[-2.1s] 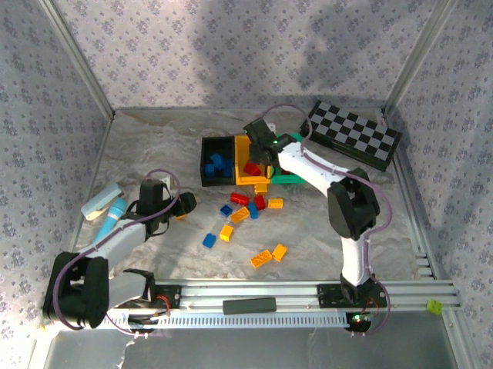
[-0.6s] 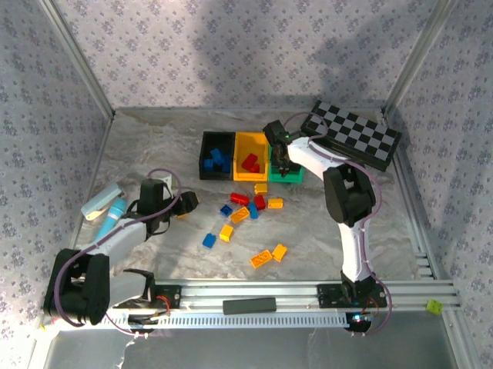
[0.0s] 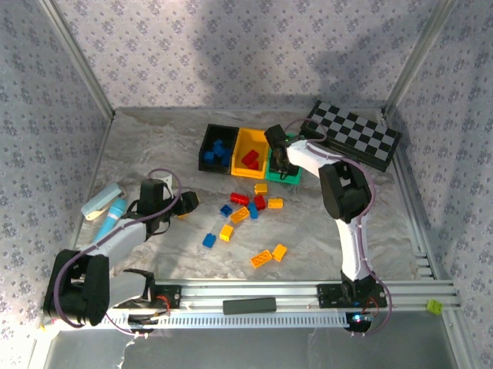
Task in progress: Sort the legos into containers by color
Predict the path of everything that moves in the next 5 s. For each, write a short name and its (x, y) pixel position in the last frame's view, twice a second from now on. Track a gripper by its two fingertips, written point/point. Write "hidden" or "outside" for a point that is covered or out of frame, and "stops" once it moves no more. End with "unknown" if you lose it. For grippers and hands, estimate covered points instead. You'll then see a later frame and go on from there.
small yellow brick: (275, 203) (275, 203) (275, 203) (275, 203) (275, 203) (275, 203) (275, 203) hidden hidden hidden (279, 158)
robot's right gripper: (279, 169)/(289, 171) (284, 168)/(292, 169) (274, 148)/(282, 148) (253, 146)/(267, 146) (262, 183)/(278, 182) (267, 197)/(281, 196) (274, 204)/(288, 204) (277, 197)/(285, 197) (279, 161)/(294, 162) (272, 223)/(287, 221) (271, 254)/(288, 253)

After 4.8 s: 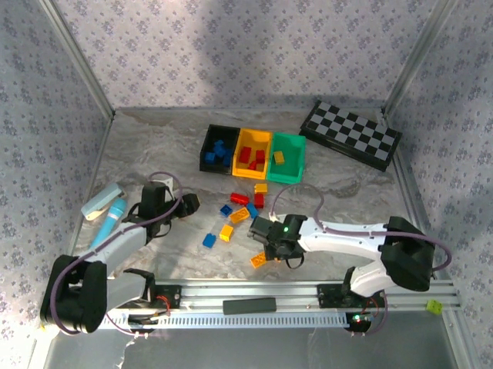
small yellow brick: (279, 252) hidden hidden hidden hidden hidden (293, 152) (293, 152) hidden hidden hidden
long yellow brick: (261, 258) (262, 256) (264, 249) (261, 237) (259, 237) (257, 238) (256, 238) hidden hidden hidden (285, 165)
robot's right gripper: (273, 252)/(289, 250) (269, 255)/(281, 254) (273, 249)/(290, 248) (267, 235)/(279, 234) (274, 209)/(282, 209) (280, 159)/(295, 160) (257, 200)/(273, 196) (246, 243)/(264, 237) (254, 237)/(257, 236) (266, 184)/(271, 184) (279, 163)/(293, 163)

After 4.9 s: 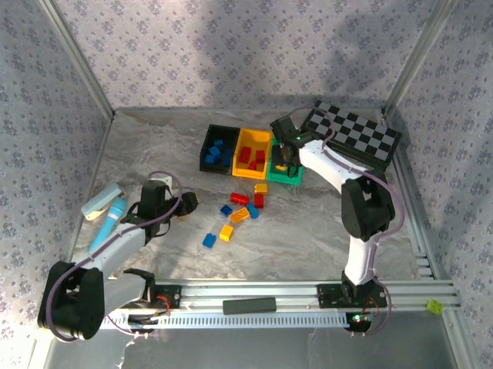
yellow bin: (252, 154) (259, 155) stops
green bin: (287, 158) (293, 158) stops
small red brick: (253, 165) (260, 166) (263, 166) (263, 166) (263, 166) (263, 166) hidden hidden hidden hidden hidden
long yellow brick: (285, 165) hidden hidden (299, 161) (299, 161) (299, 161) (299, 159) stops
small yellow brick: (182, 213) (182, 213) hidden hidden hidden hidden hidden hidden (302, 165) stops
robot's left gripper: (178, 202)/(194, 198) (172, 202)/(190, 198) (172, 210)/(190, 205) (179, 211)/(188, 210) (209, 177)/(218, 177) (274, 136)/(284, 137) (284, 143)/(304, 146) (232, 181)/(252, 185) (202, 213)/(222, 212) (199, 215)/(220, 215) (196, 218)/(217, 218)
robot's right gripper: (278, 158)/(291, 159) (291, 172)/(304, 173) (286, 169)/(300, 169) (284, 180)/(298, 179) (297, 186)/(310, 187) (308, 183)/(322, 185) (306, 183)/(319, 185) (277, 190)/(290, 190) (250, 186)/(264, 184) (254, 189)/(269, 186) (262, 189)/(277, 186)

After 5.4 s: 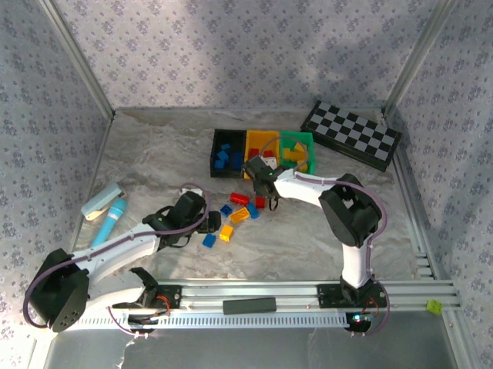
robot's left gripper: (195, 218)/(216, 218) (195, 221)/(216, 221) (195, 224)/(216, 224) (192, 232)/(212, 232) (197, 234)/(218, 236) (201, 235)/(221, 238) (210, 229)/(229, 232) (221, 231)/(235, 234) (230, 228)/(238, 229) (244, 200)/(252, 202) (278, 170)/(285, 172)
robot's right gripper: (265, 188)/(276, 187) (277, 170)/(286, 170) (289, 154)/(302, 156) (285, 164)/(299, 164) (285, 189)/(300, 187) (281, 189)/(295, 186) (281, 187)/(296, 184) (284, 185)/(299, 183) (288, 185)/(304, 184) (295, 183)/(310, 183) (312, 180)/(328, 182)

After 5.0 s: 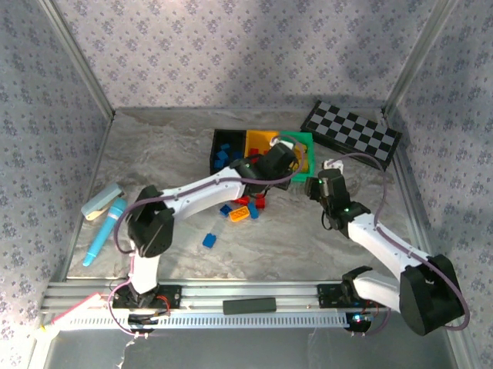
long yellow brick: (240, 214) (240, 214) (240, 214) (240, 214) (240, 214) (240, 214) hidden hidden hidden (290, 161) hidden
robot's left gripper: (277, 170)/(285, 173) (291, 143)/(301, 146) (274, 163)/(291, 168) (241, 187)/(258, 193) (236, 200)/(249, 210) (237, 206)/(247, 217) (240, 209)/(245, 215) (256, 181)/(263, 187) (295, 144)/(302, 148) (287, 143)/(302, 148) (260, 169)/(275, 177)

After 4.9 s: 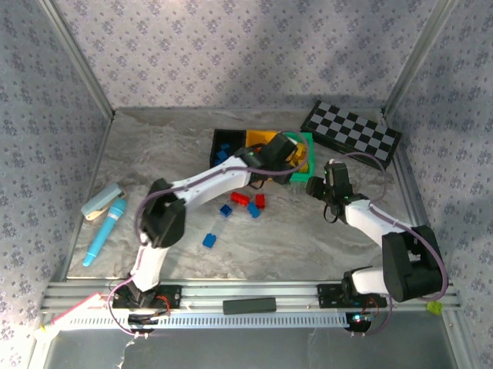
small red brick: (260, 201) (260, 201) hidden hidden hidden hidden (291, 188) stops
long red brick: (240, 199) hidden hidden hidden hidden hidden hidden hidden hidden (233, 188) (233, 188)
robot's left gripper: (270, 162)/(286, 171) (237, 203)/(253, 208) (248, 204)/(264, 208) (249, 208)/(265, 212) (248, 210)/(264, 215) (248, 211)/(259, 215) (251, 211)/(256, 213) (247, 206)/(251, 208) (232, 170)/(236, 171) (226, 152)/(231, 154) (216, 149)/(236, 156)

